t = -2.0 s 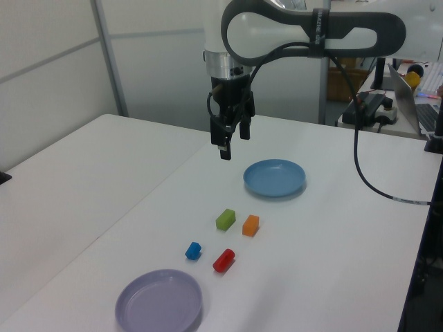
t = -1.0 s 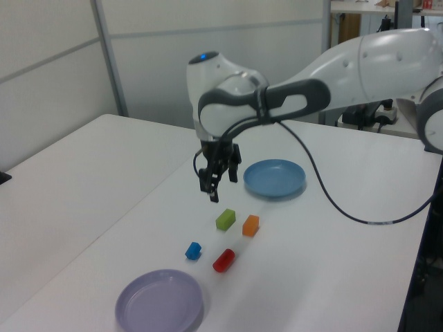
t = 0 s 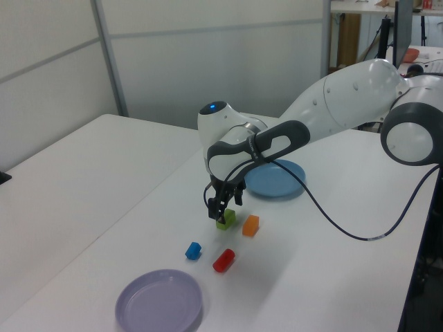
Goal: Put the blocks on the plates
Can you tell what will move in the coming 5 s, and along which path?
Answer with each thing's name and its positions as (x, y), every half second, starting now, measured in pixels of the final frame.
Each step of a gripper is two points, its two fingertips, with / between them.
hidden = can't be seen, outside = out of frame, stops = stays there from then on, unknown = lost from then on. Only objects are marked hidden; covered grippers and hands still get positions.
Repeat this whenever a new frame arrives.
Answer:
green block: (226, 219) (226, 219) (226, 219) (229, 214) (241, 193) (273, 172) (275, 182) stops
gripper: (239, 205)/(224, 224) (238, 209)/(223, 228) (238, 208)/(222, 226) (237, 212)/(225, 225) (246, 186)/(234, 197) (284, 169)/(272, 178) (282, 172)/(268, 183) (272, 167)/(256, 181) (255, 201)/(242, 219) (259, 215)/(248, 232) (257, 221)/(250, 231)

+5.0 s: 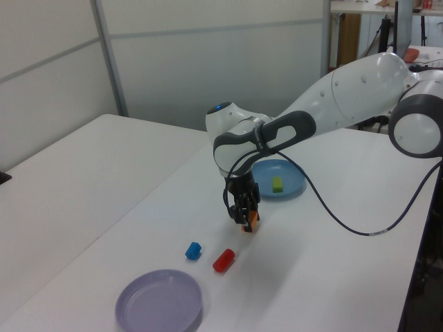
orange block: (250, 221) (257, 182) (263, 172) (263, 179) (262, 179) (262, 179) (262, 179) hidden (262, 179) stops
gripper: (257, 221)/(250, 231) (269, 180)/(261, 188) (269, 173)/(260, 180) (273, 172)/(260, 182) (240, 168)/(221, 181) (211, 208)/(192, 225) (209, 236)/(195, 257) (205, 246)/(197, 260) (191, 243)/(187, 253) (193, 245)/(187, 257) (188, 248)/(184, 258)

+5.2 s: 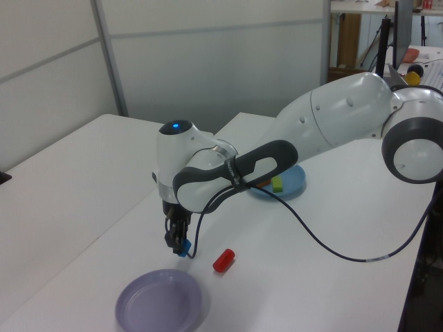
blue block: (183, 248) (156, 277) (158, 284) (156, 287) stops
gripper: (182, 243)/(178, 253) (157, 269)/(151, 280) (157, 268)/(145, 287) (193, 241)/(176, 266) (228, 235)/(219, 259) (230, 241)/(222, 265) (228, 244)/(218, 268) (228, 250)/(220, 274) (230, 250)/(221, 274) (239, 252)/(220, 275) (238, 258)/(224, 274)

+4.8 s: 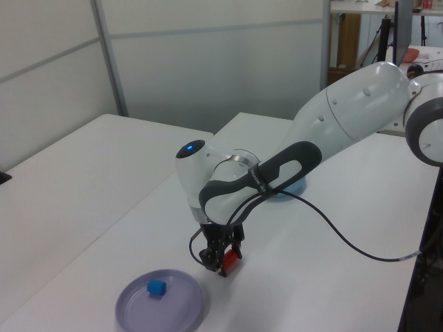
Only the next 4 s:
red cylinder block: (228, 261) (221, 241) (190, 264) (170, 305) (166, 308) (169, 308) (174, 309) (182, 311) (186, 311)
gripper: (239, 258)/(224, 275) (231, 240)/(218, 255) (198, 259)/(190, 279) (176, 299)/(169, 320) (172, 282)/(162, 312) (215, 205)/(200, 230) (257, 151)/(234, 171) (256, 142)/(234, 159) (255, 145)/(233, 162)

